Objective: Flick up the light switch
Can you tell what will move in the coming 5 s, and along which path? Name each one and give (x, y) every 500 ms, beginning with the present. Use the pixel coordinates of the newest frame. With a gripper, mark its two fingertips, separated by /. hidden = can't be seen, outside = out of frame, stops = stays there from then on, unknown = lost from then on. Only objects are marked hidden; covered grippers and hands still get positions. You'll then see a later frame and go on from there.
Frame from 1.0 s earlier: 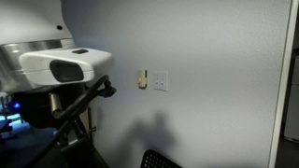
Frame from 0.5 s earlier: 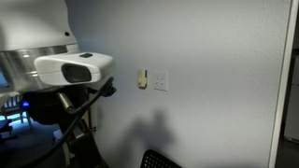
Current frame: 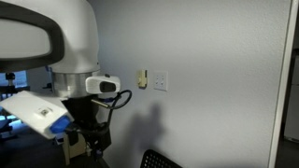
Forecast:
gripper: (98, 157)/(76, 144) (121, 136)/(96, 133) (124, 133)/(100, 131) (132, 122)/(108, 124) (139, 109)/(119, 116) (146, 103)/(130, 112) (147, 104)/(131, 112) (151, 94)/(138, 104) (156, 92)/(145, 101) (161, 86)/(152, 96) (161, 86)/(152, 96)

